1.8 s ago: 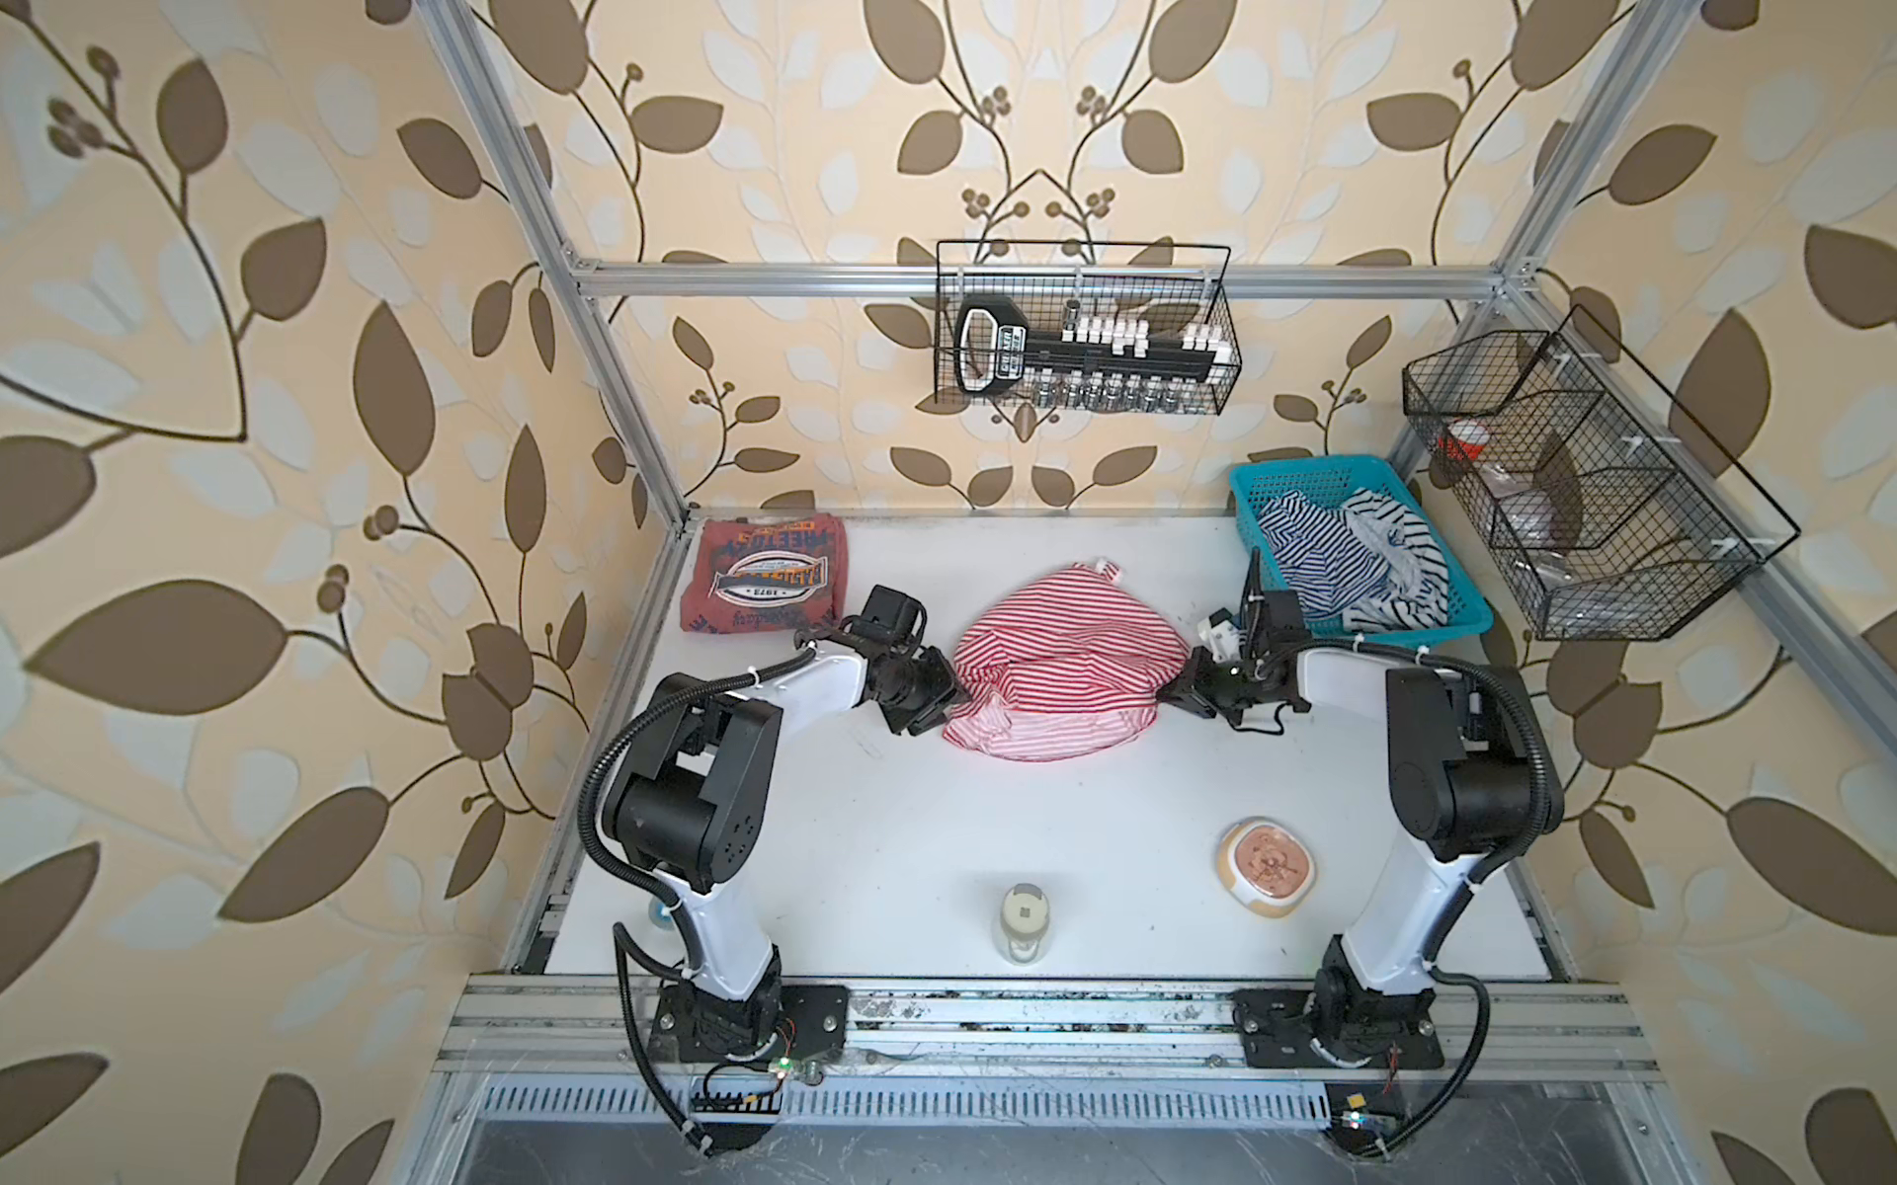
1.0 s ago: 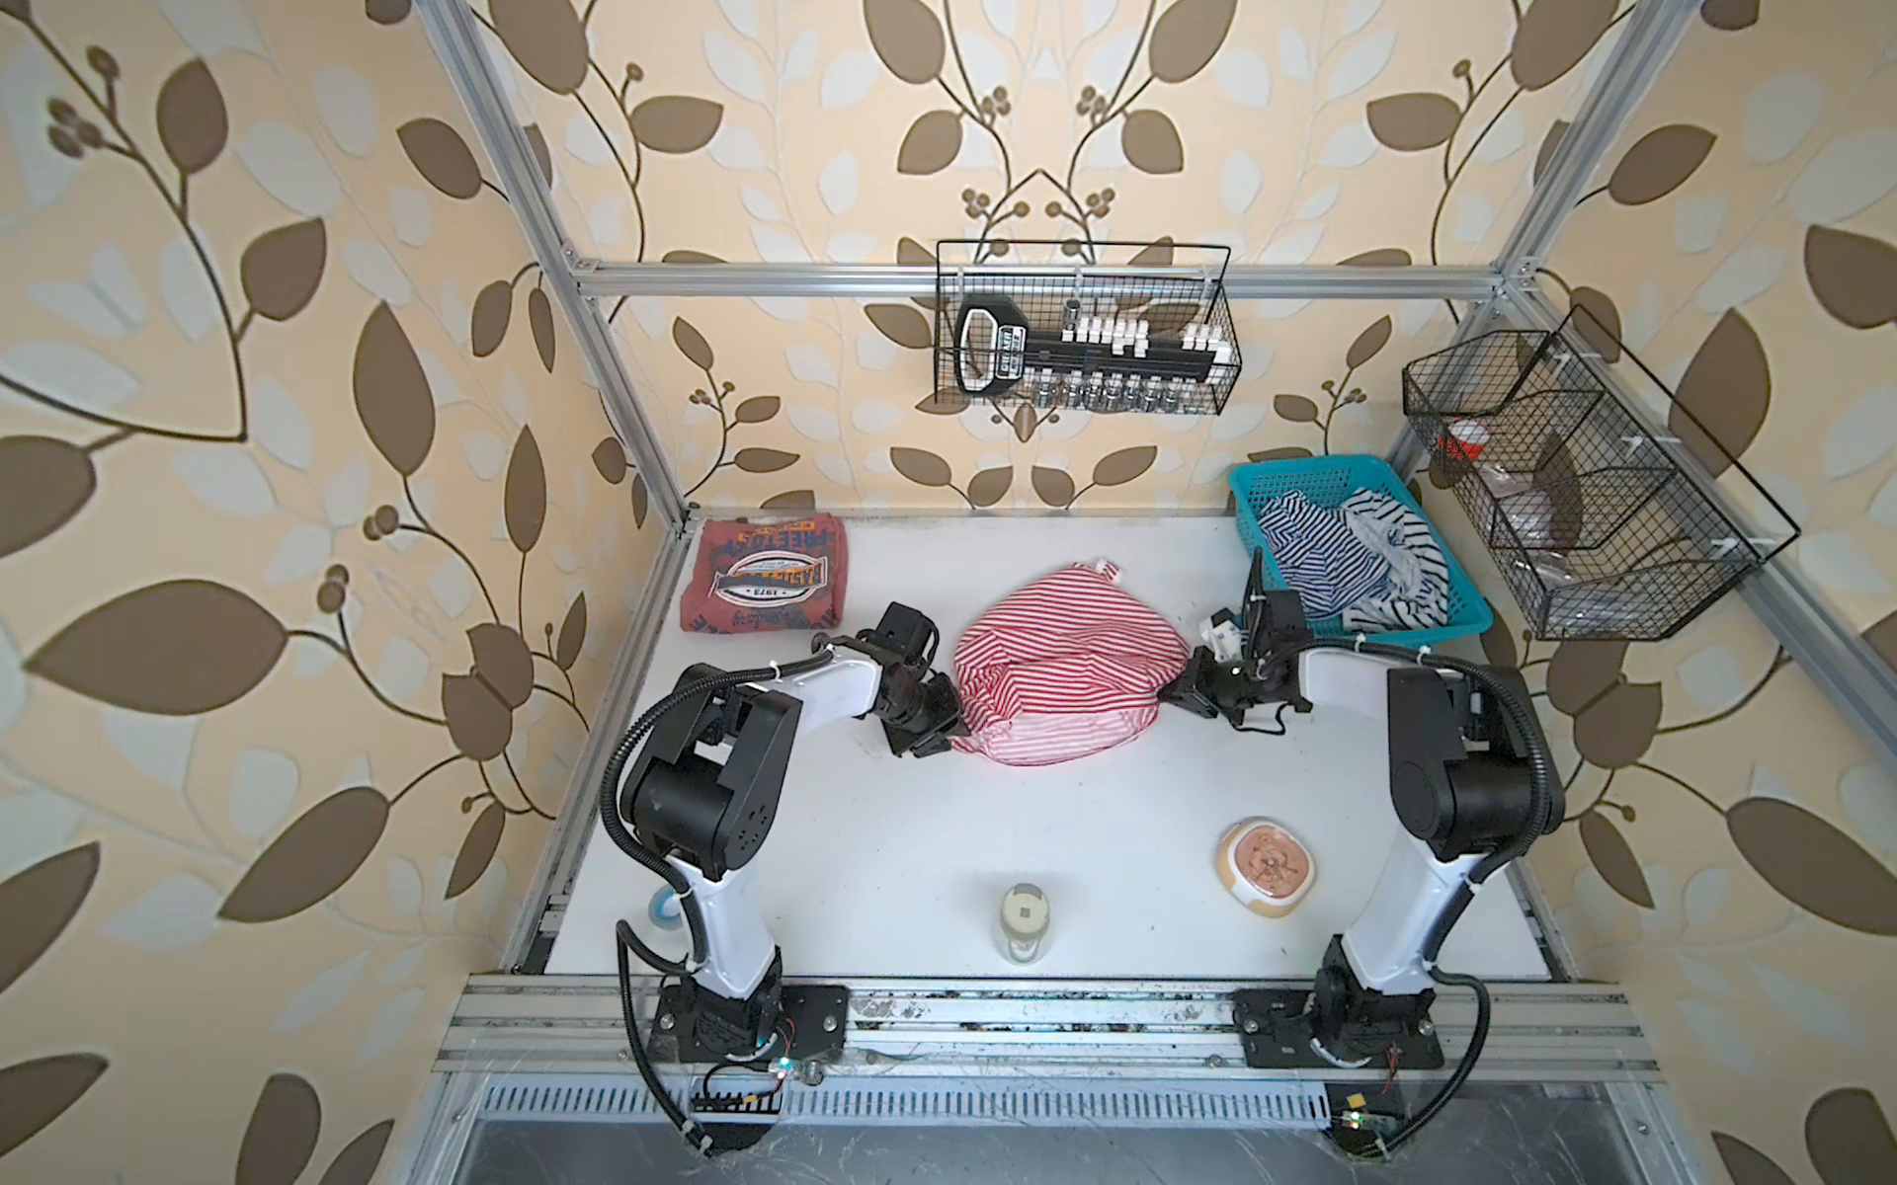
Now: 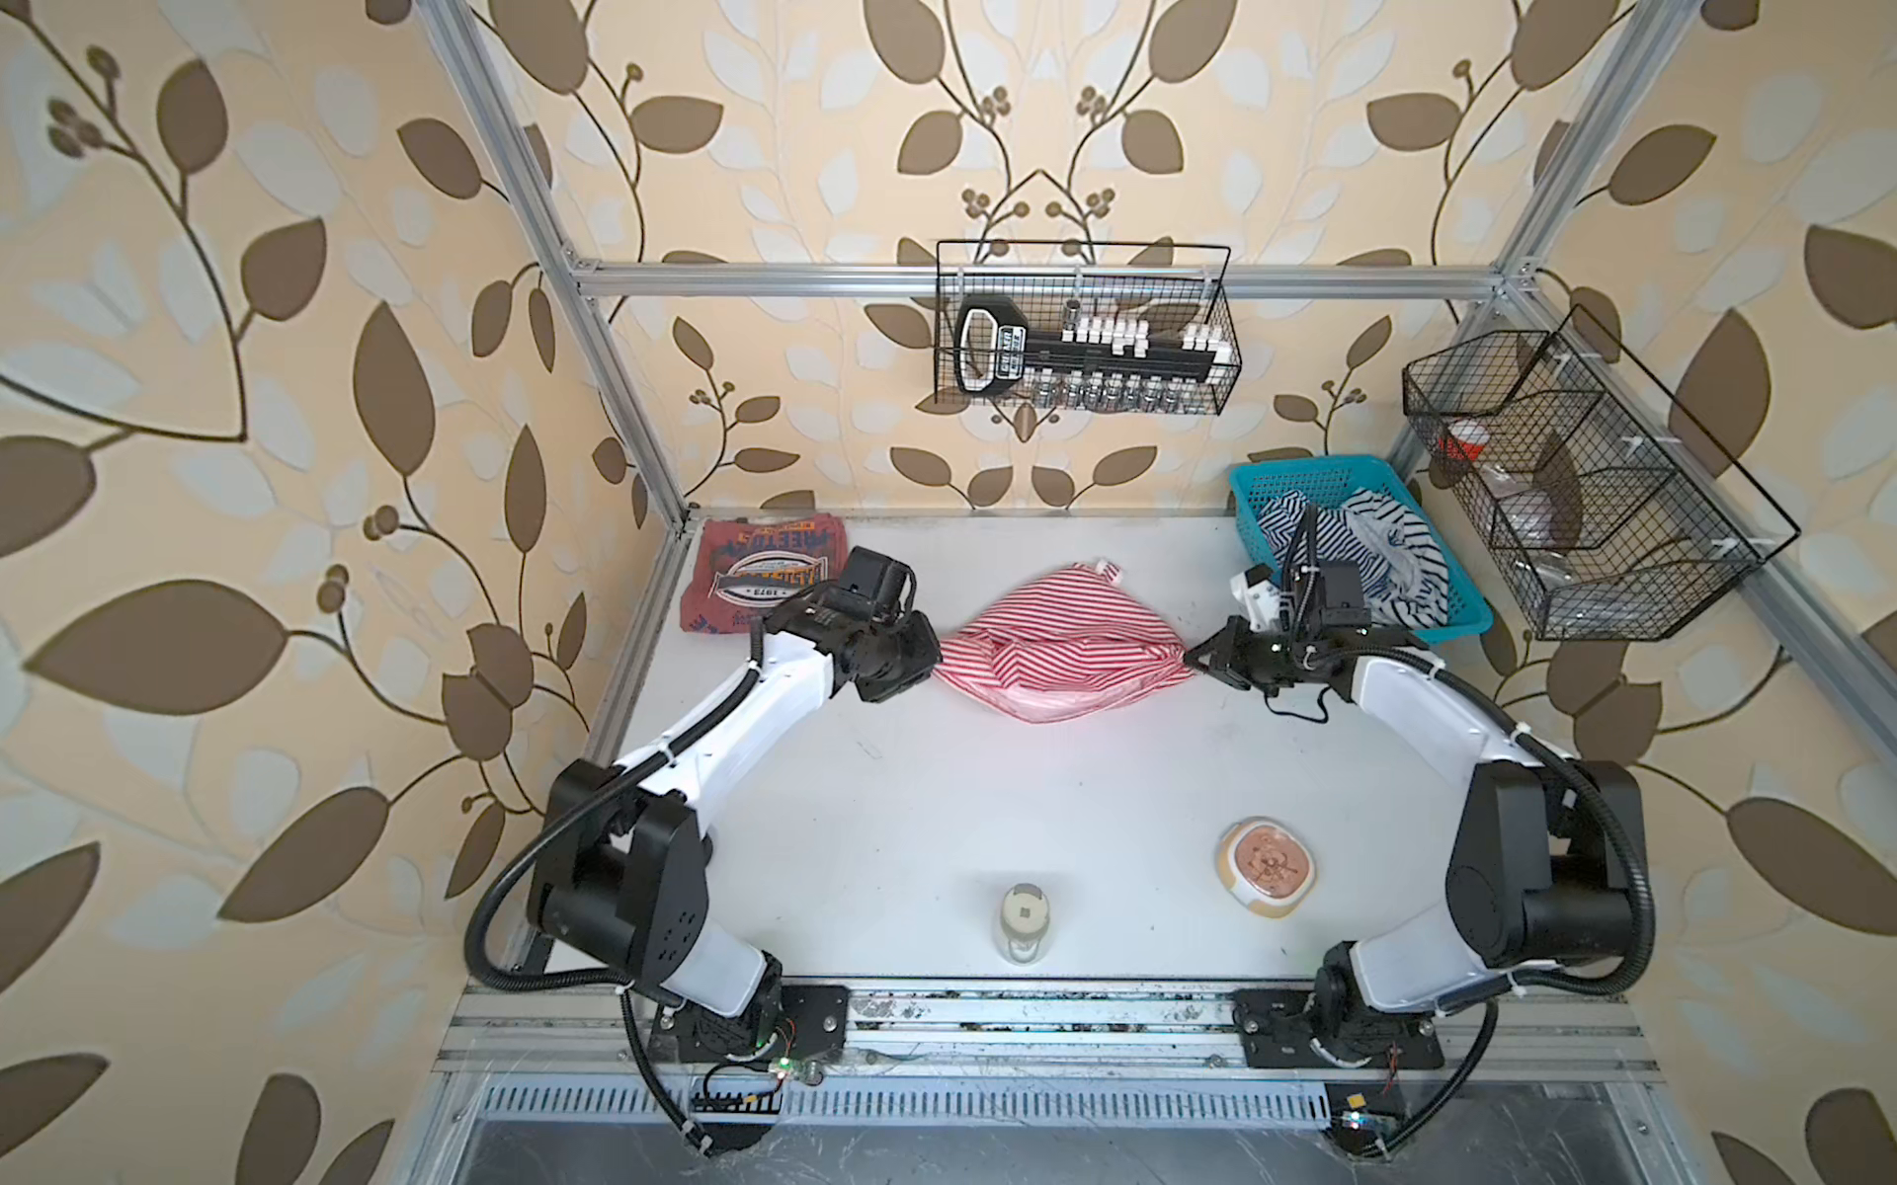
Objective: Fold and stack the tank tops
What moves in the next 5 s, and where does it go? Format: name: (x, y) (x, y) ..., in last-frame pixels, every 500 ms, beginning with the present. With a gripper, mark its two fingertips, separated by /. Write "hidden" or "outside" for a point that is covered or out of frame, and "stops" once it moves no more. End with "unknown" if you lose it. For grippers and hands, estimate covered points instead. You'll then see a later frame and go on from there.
red and white striped tank top: (1064, 646) (1066, 614) (1063, 579) (1069, 615) (1062, 651) (1055, 687) (1037, 677) (1020, 667) stops
robot's left gripper: (927, 665)/(927, 665) (902, 522)/(903, 522) (872, 445)/(873, 445) (868, 423)/(868, 423) (837, 415)/(837, 415) (925, 461)/(926, 461) (920, 498)/(920, 498) (918, 504)/(918, 504) (911, 490)/(912, 490) (899, 480)/(907, 455) (898, 512)/(903, 504)
robot's right gripper: (1185, 658)/(1186, 658) (1240, 527)/(1240, 527) (1318, 441)/(1319, 441) (1339, 415)/(1340, 415) (1391, 435)/(1392, 435) (1237, 473)/(1237, 473) (1157, 542)/(1158, 542) (1135, 520)/(1136, 520) (1123, 497)/(1123, 498) (1118, 472)/(1121, 483) (1125, 529)/(1128, 532)

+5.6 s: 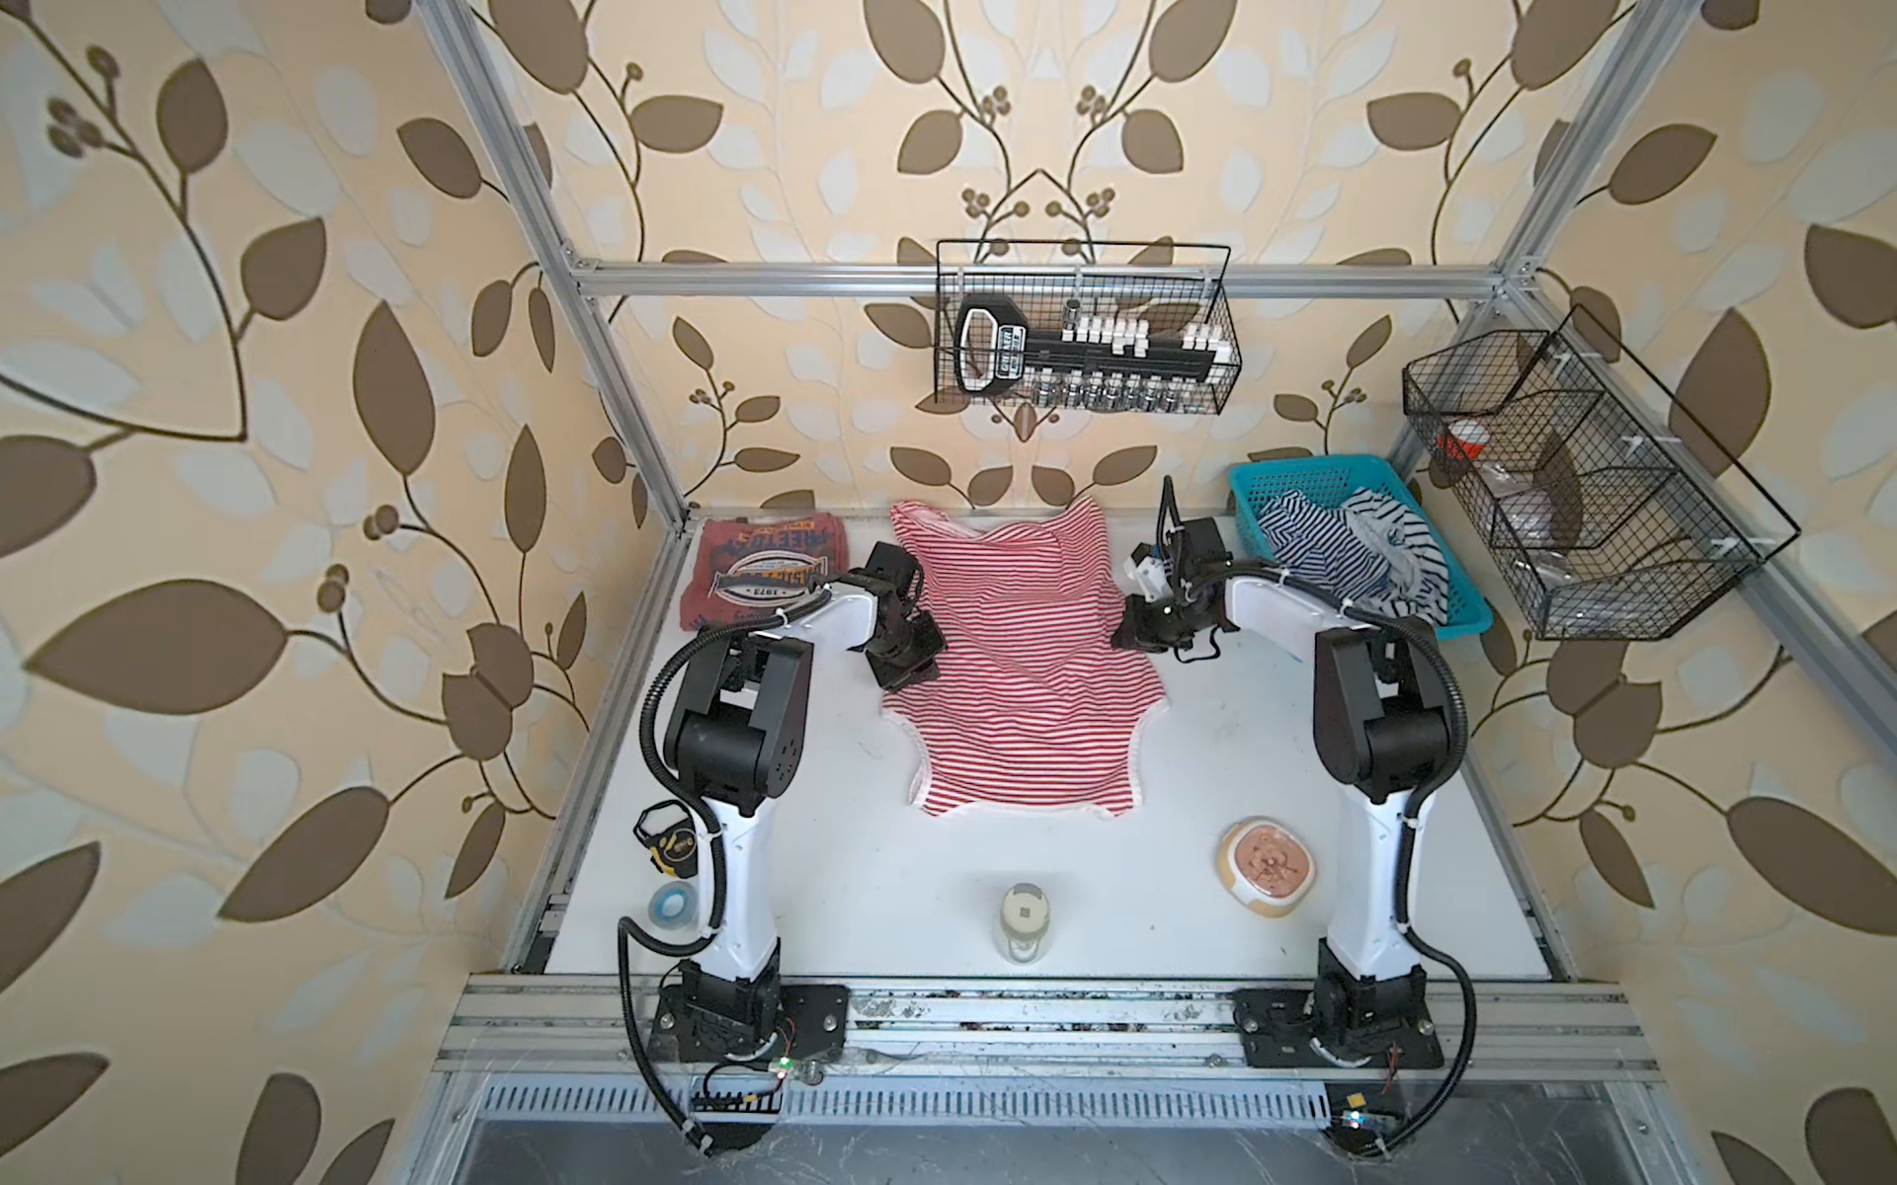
robot's left gripper: (938, 675)/(938, 674) (929, 665)/(929, 665) (939, 620)/(939, 620) (963, 593)/(974, 589) (944, 546)/(944, 546) (926, 696)/(926, 696) (906, 671)/(906, 671) (905, 612)/(905, 612) (946, 658)/(947, 658) (945, 690)/(946, 690) (940, 691)/(940, 691)
robot's right gripper: (1112, 642)/(1113, 642) (1120, 693)/(1121, 693) (1079, 760)/(1079, 761) (1009, 769)/(1017, 772) (1106, 627)/(1109, 628) (1138, 687)/(1139, 687) (1129, 747)/(1130, 747) (1134, 643)/(1147, 648) (1159, 595)/(1178, 601) (1164, 604)/(1176, 608) (1188, 615)/(1189, 615)

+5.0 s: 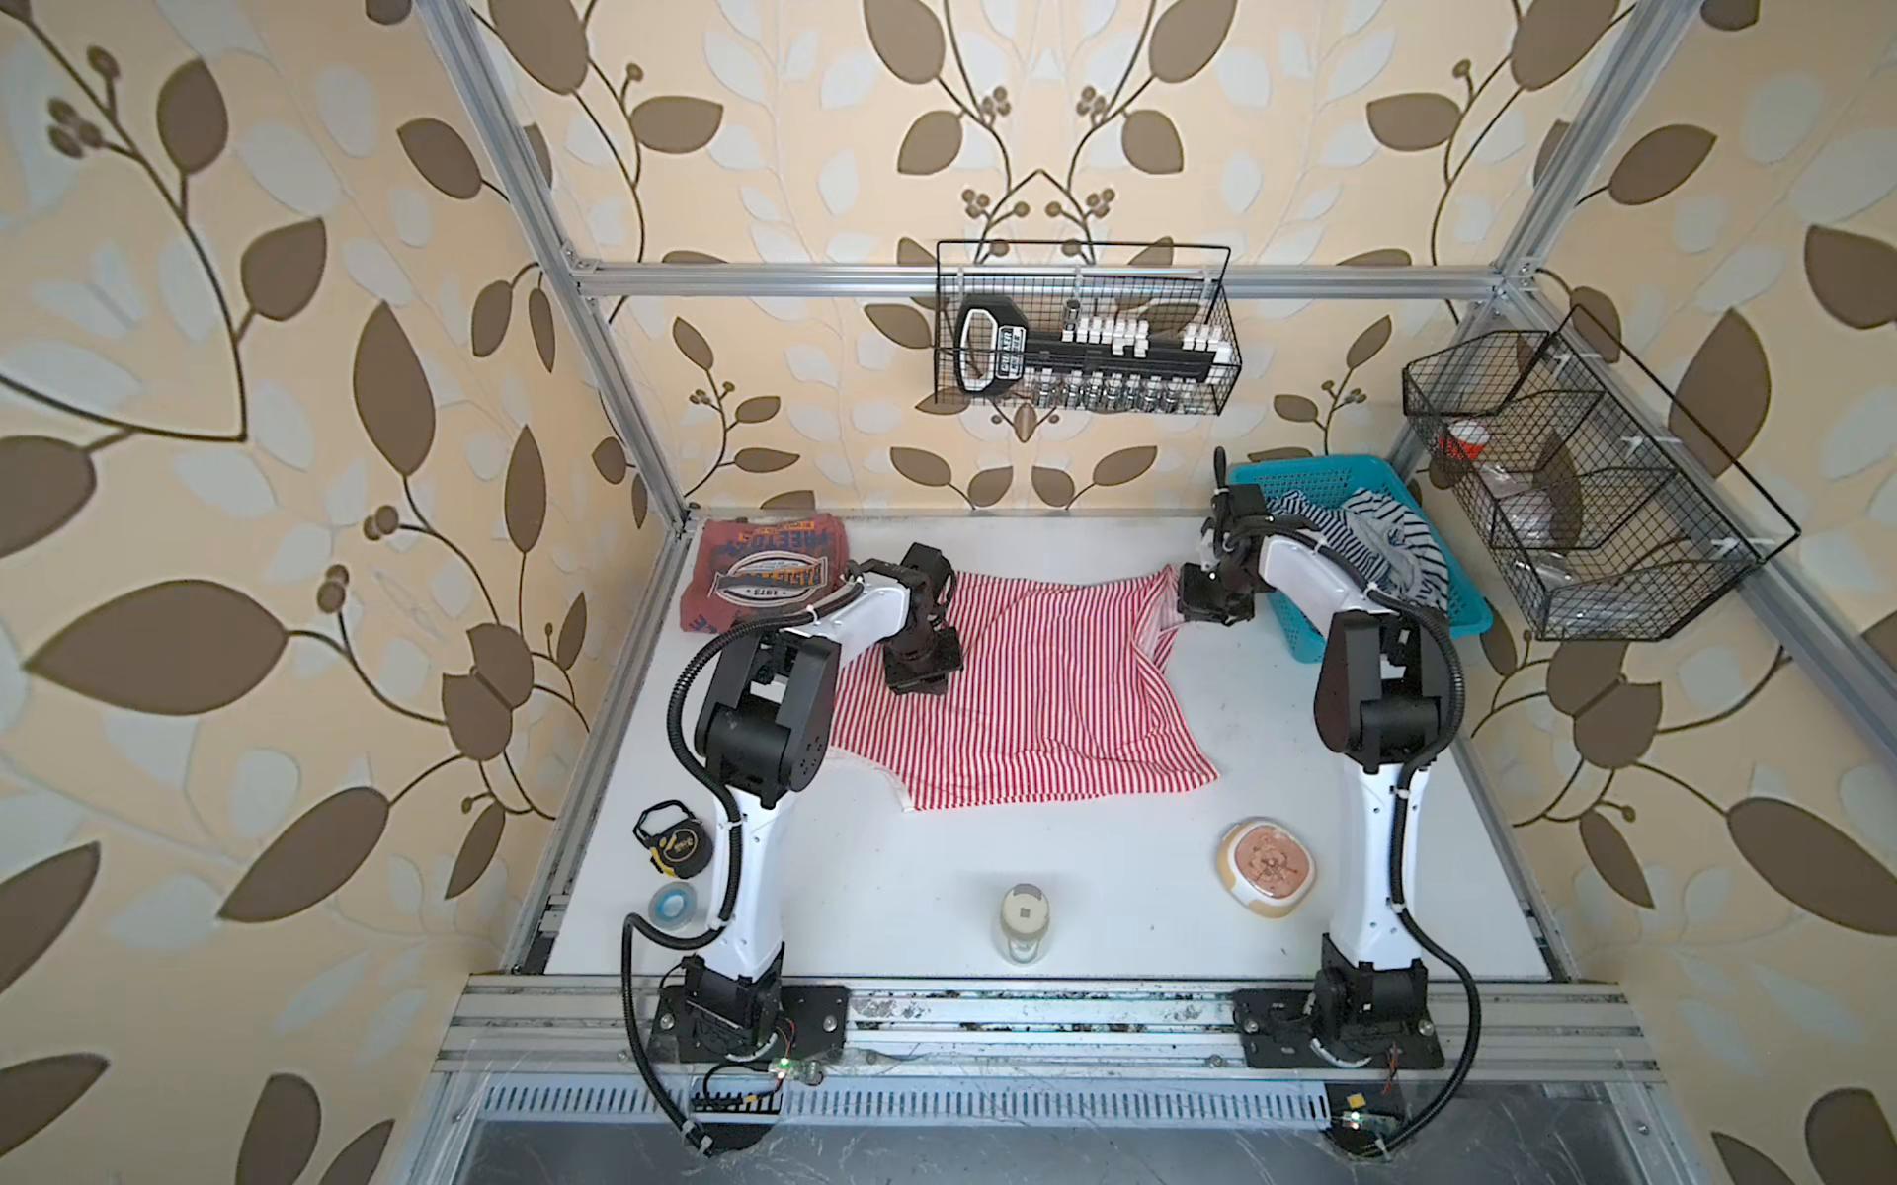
robot's right gripper: (1188, 615)/(1189, 615) (1220, 610)/(1220, 611) (1198, 613)/(1220, 616) (1159, 642)/(1168, 643) (1161, 653)/(1175, 655) (1169, 656)/(1169, 656) (1204, 657)/(1205, 657) (1163, 634)/(1179, 636) (1165, 642)/(1184, 644) (1180, 649)/(1181, 649) (1190, 643)/(1200, 644)

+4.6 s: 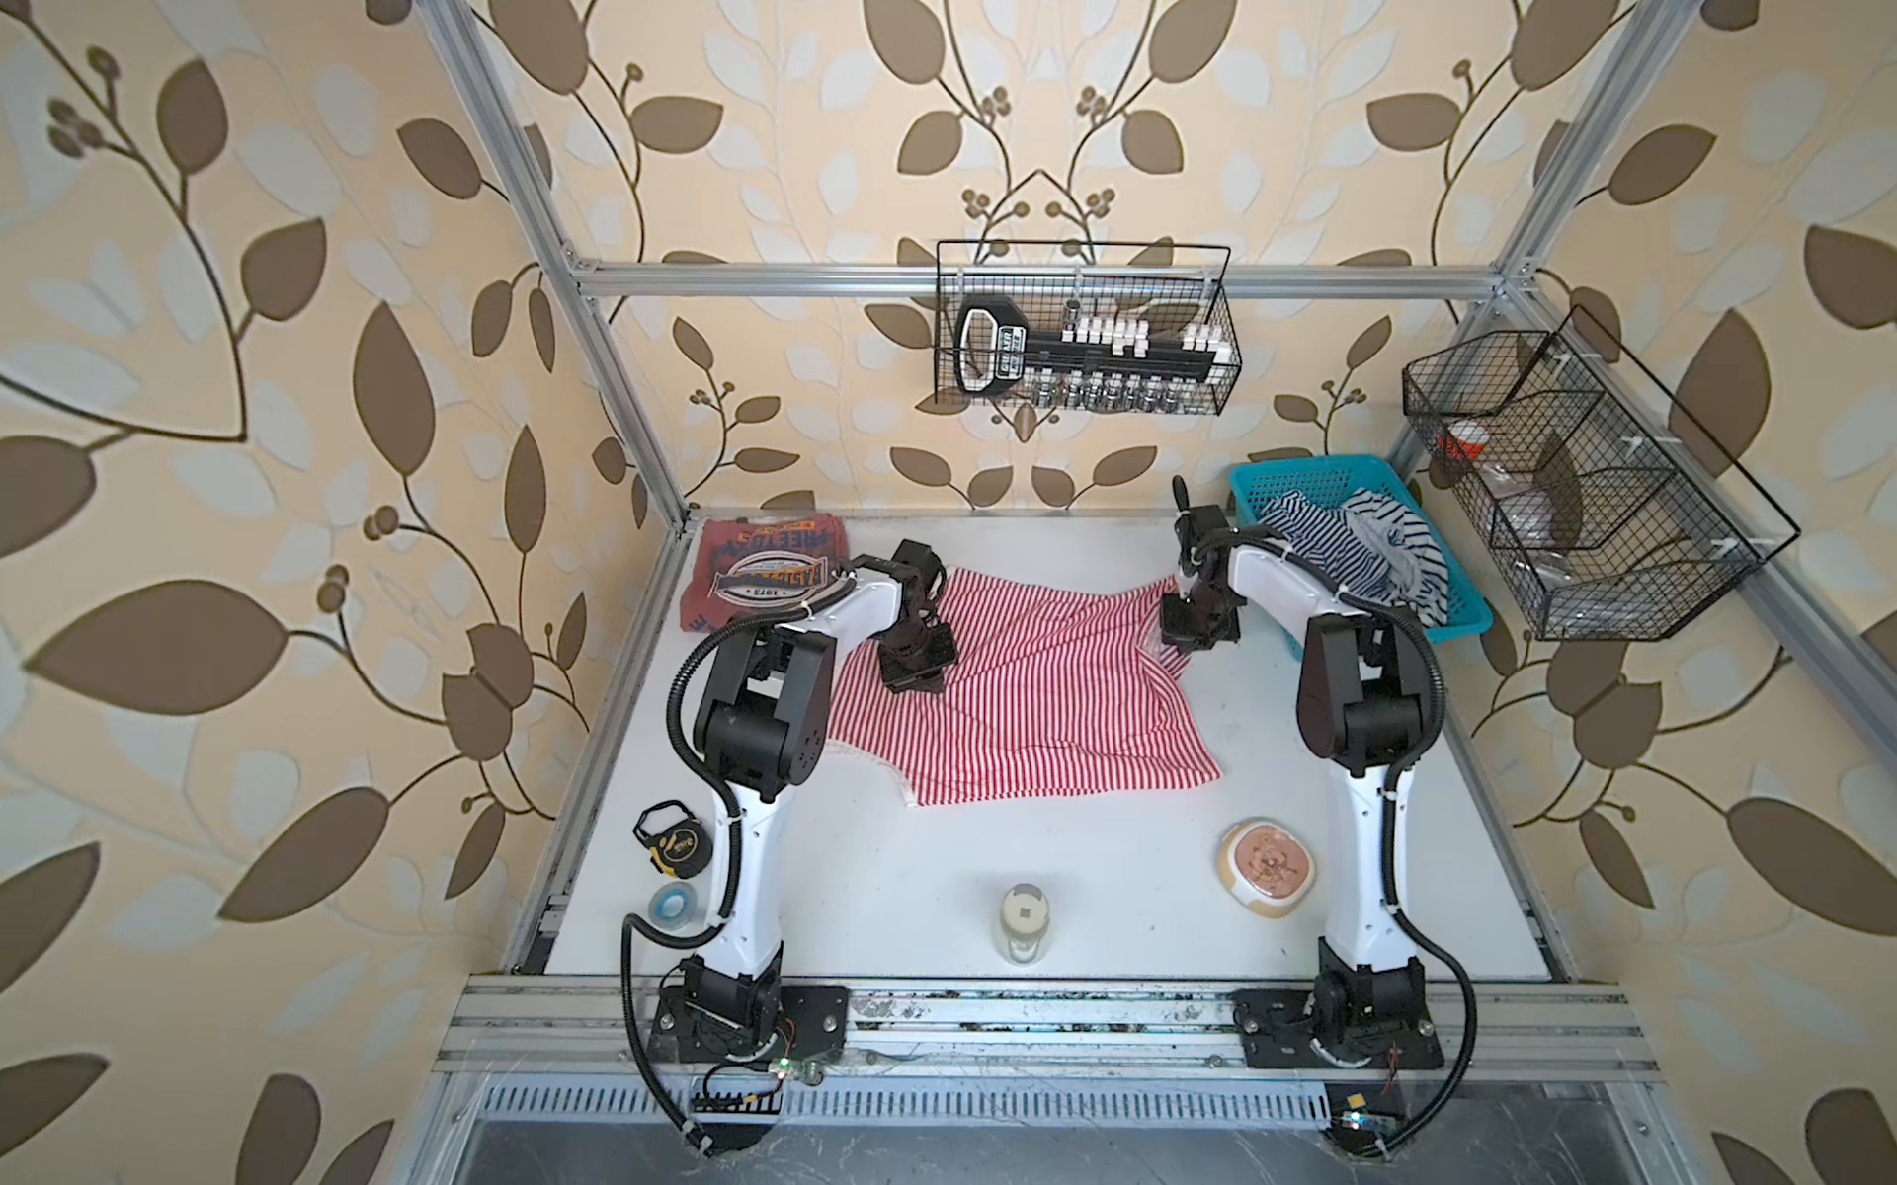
robot's right gripper: (1181, 649)/(1182, 649) (1191, 641)/(1204, 643) (1184, 626)/(1200, 628) (1178, 625)/(1197, 628) (1184, 633)/(1199, 635) (1197, 639)/(1198, 639) (1224, 659)/(1225, 659) (1234, 660)/(1236, 660) (1176, 645)/(1195, 647) (1165, 669)/(1179, 670) (1160, 682)/(1184, 682)

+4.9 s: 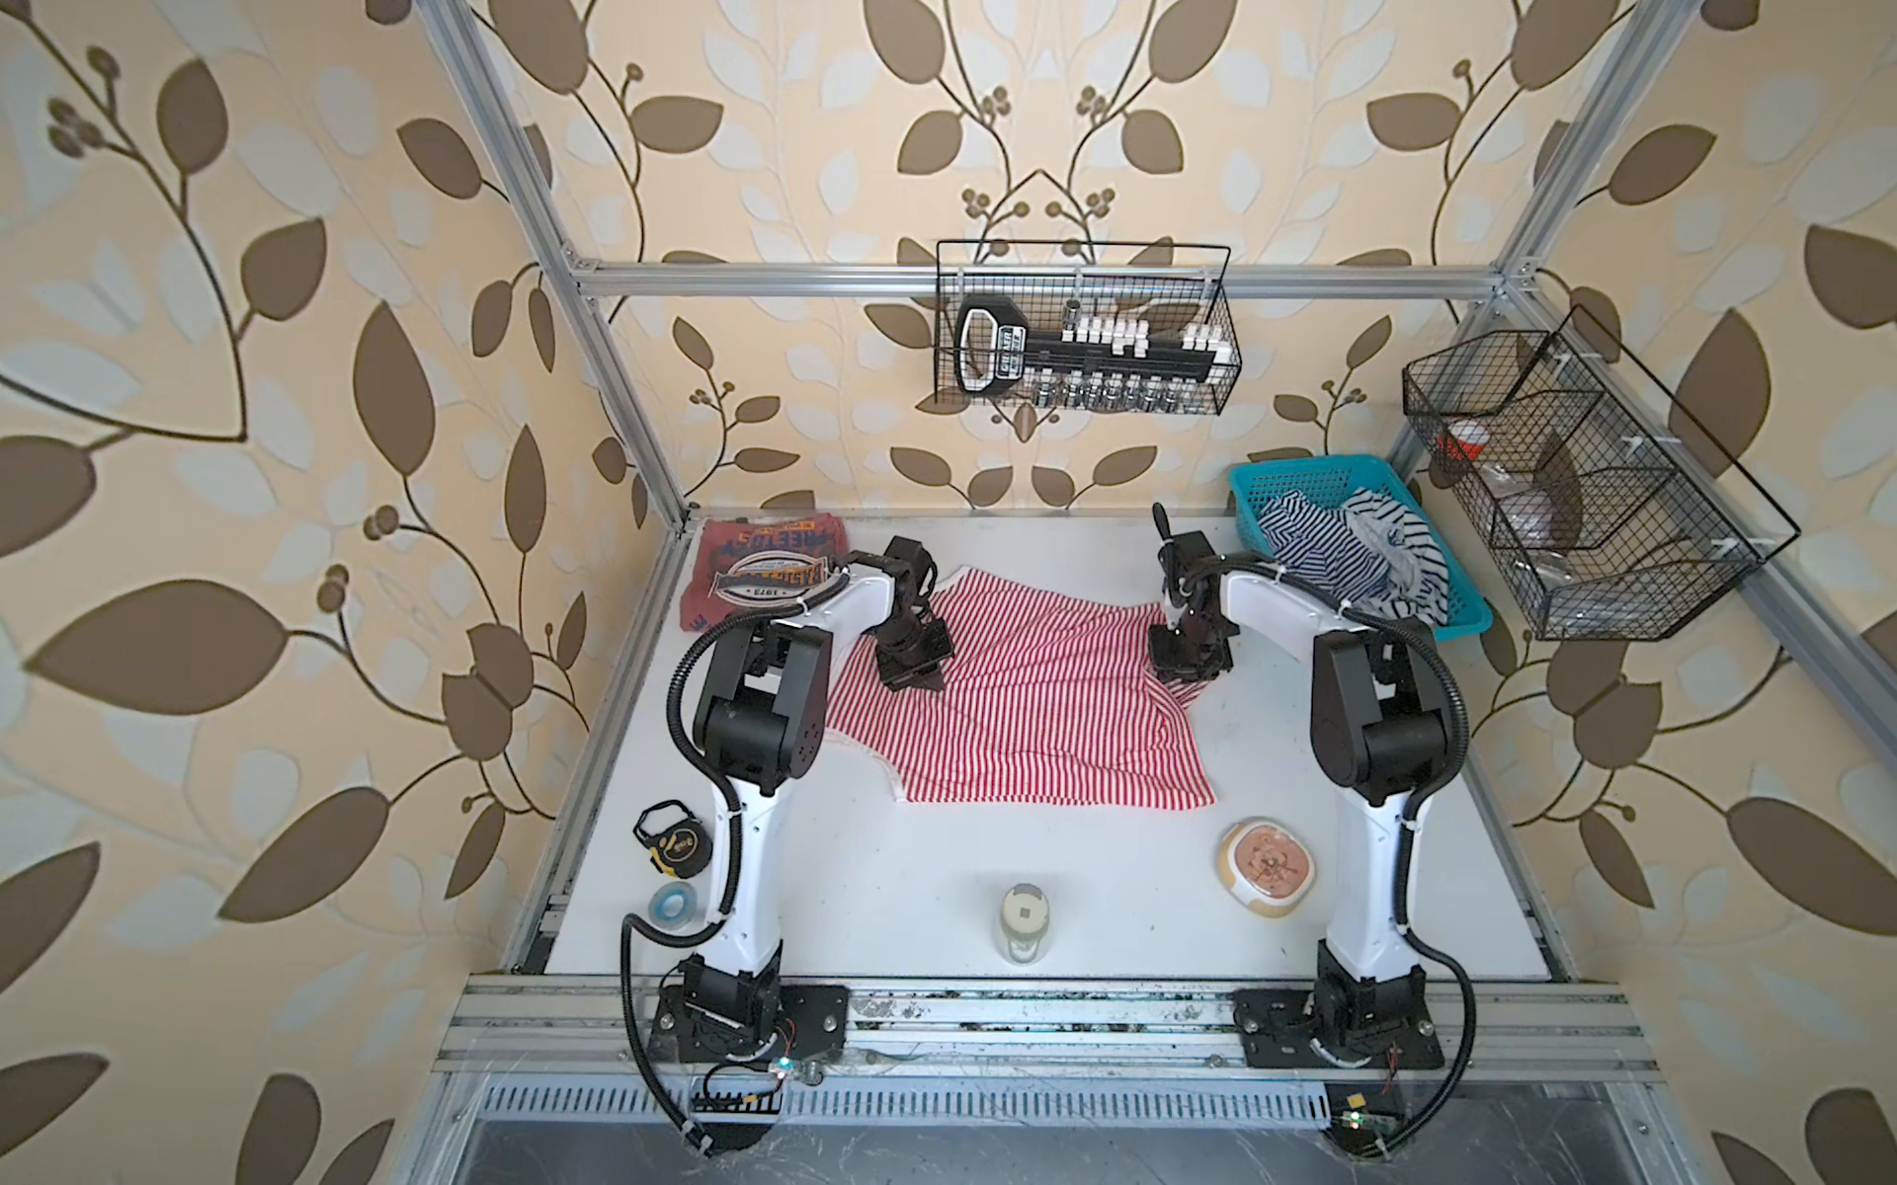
robot's left gripper: (940, 690)/(940, 690) (940, 691)/(940, 691) (940, 691)/(940, 691) (940, 691)/(940, 691) (940, 690)/(941, 690) (940, 690)/(941, 690) (940, 690)/(941, 690) (939, 689)/(939, 689) (939, 688)/(939, 688) (941, 685)/(941, 685) (965, 620)/(966, 619)
robot's right gripper: (1161, 681)/(1182, 681) (1173, 686)/(1180, 686) (1199, 703)/(1199, 703) (1229, 720)/(1230, 720) (1218, 708)/(1240, 710) (1176, 715)/(1200, 716) (1189, 724)/(1190, 724) (1235, 736)/(1236, 736) (1239, 742)/(1263, 744) (1158, 683)/(1184, 685) (1152, 646)/(1176, 649)

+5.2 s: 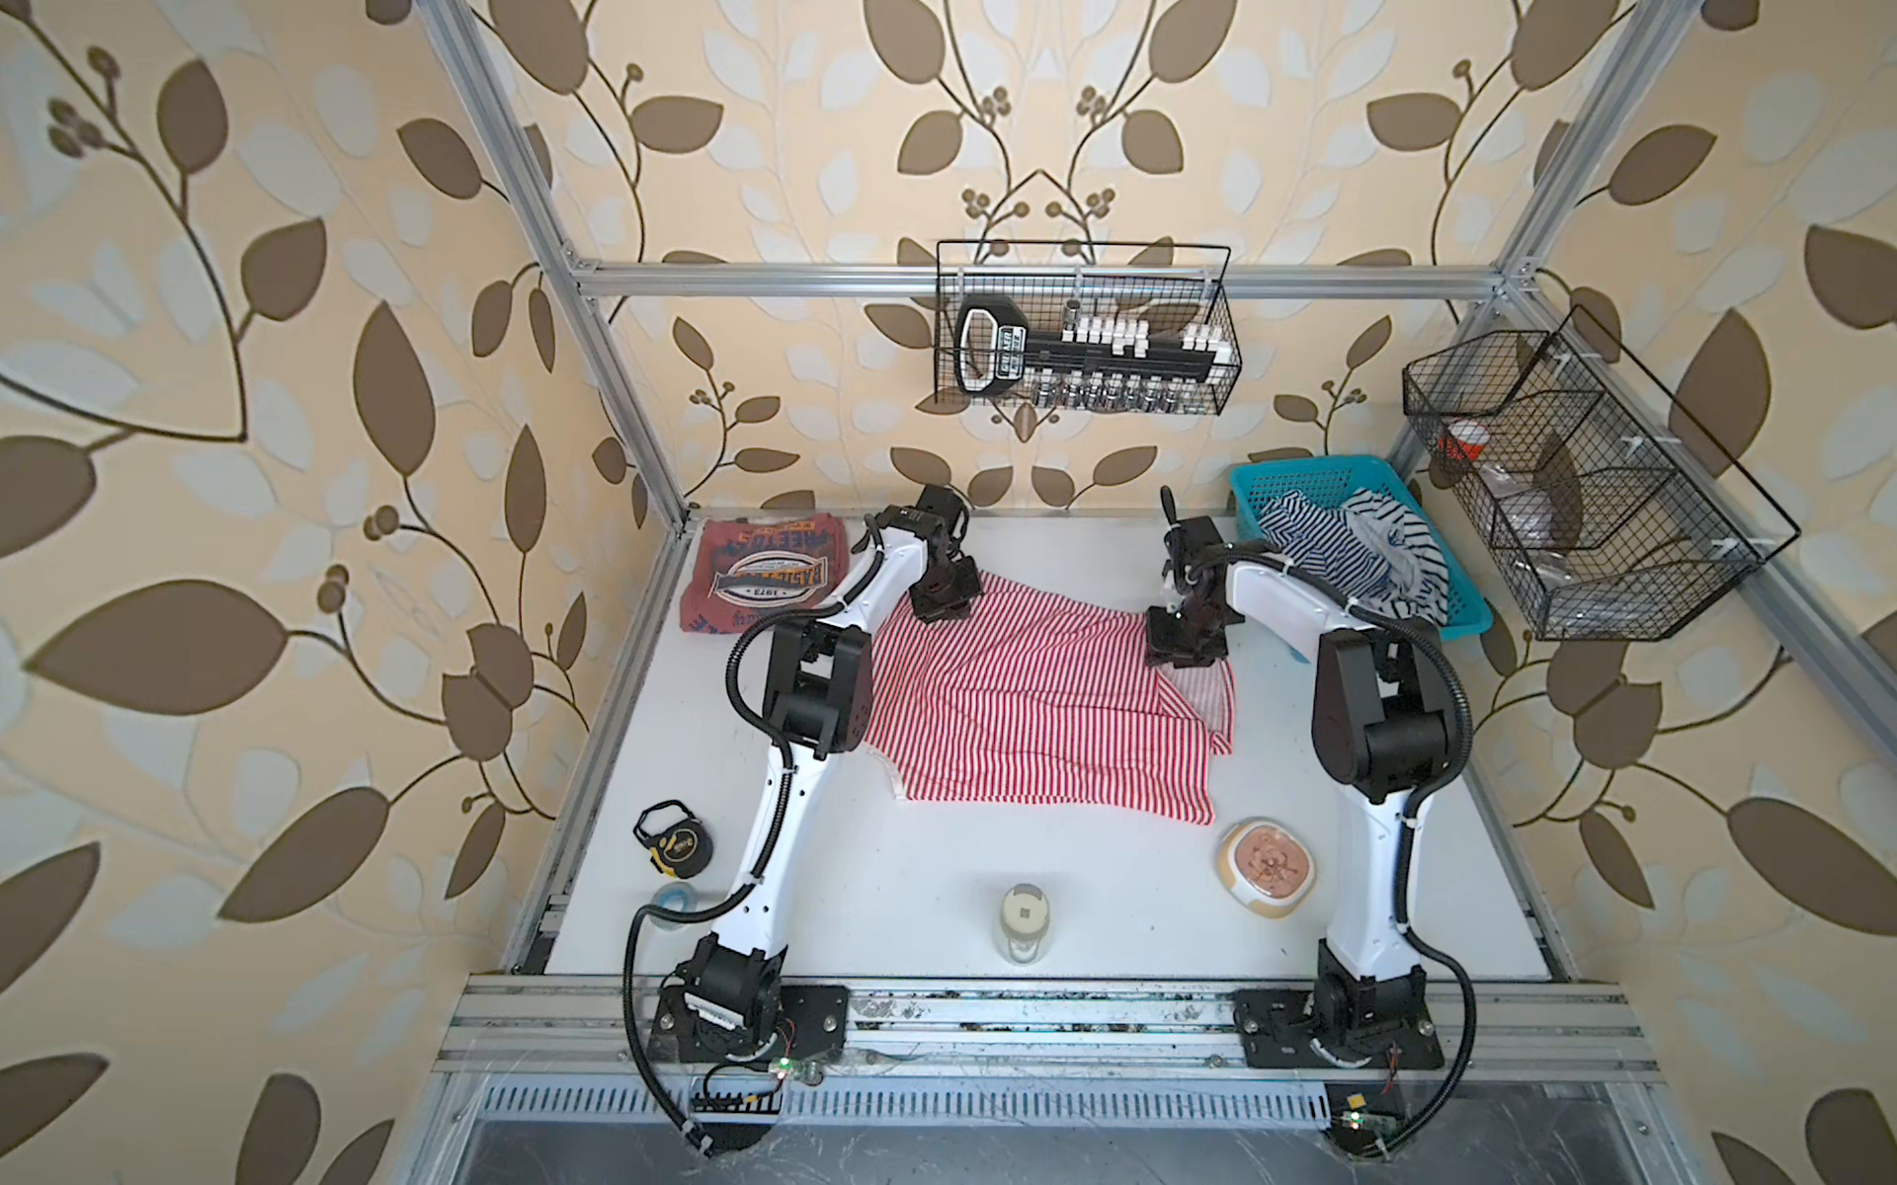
robot's left gripper: (968, 614)/(969, 614) (963, 604)/(964, 604) (952, 600)/(953, 600) (947, 577)/(952, 573) (973, 577)/(976, 573) (965, 568)/(966, 567) (950, 558)/(954, 551) (918, 535)/(928, 525) (883, 761)/(899, 756) (886, 769)/(908, 762) (891, 783)/(916, 774)
robot's right gripper: (1150, 662)/(1173, 665) (1184, 687)/(1185, 687) (1208, 711)/(1231, 715) (1187, 635)/(1197, 637) (1186, 647)/(1187, 647) (1177, 612)/(1178, 612) (1158, 586)/(1163, 589) (1188, 594)/(1208, 602) (1208, 762)/(1233, 765) (1209, 798)/(1240, 802) (1192, 798)/(1226, 803)

